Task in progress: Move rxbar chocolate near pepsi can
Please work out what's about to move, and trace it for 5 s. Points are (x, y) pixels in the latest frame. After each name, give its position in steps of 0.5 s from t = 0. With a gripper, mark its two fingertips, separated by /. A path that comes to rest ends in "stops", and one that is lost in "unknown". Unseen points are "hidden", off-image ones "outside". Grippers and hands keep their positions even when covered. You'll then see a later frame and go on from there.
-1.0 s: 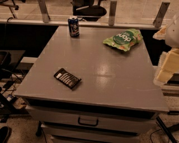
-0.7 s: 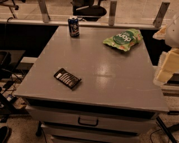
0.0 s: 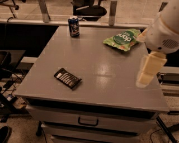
black rxbar chocolate bar: (67, 78) (67, 78) (67, 78) (67, 78) (67, 78) (67, 81) (67, 83) (68, 81) (71, 73) (71, 68) (73, 62)
robot gripper with yellow fingers: (141, 85)/(138, 39) (116, 88)/(115, 42) (91, 91)/(92, 46) (72, 93)/(76, 50) (65, 95)/(70, 54) (64, 93)/(68, 63) (63, 90)/(66, 71) (63, 86)/(66, 75) (67, 77)/(69, 69) (69, 67)/(70, 63) (70, 61)/(72, 58)

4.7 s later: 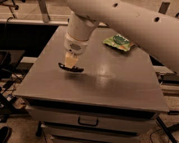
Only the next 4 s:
black rxbar chocolate bar: (71, 68) (74, 59) (77, 48) (80, 38) (83, 33) (83, 33) (82, 37) (81, 41) (81, 41)
robot gripper with yellow fingers: (69, 67)/(70, 63) (71, 58)/(73, 55) (75, 46)/(76, 44) (78, 36)/(80, 34) (81, 31)/(82, 29) (81, 31)/(82, 29) (80, 35)/(82, 29) (78, 41)/(81, 27) (78, 43)/(81, 24)

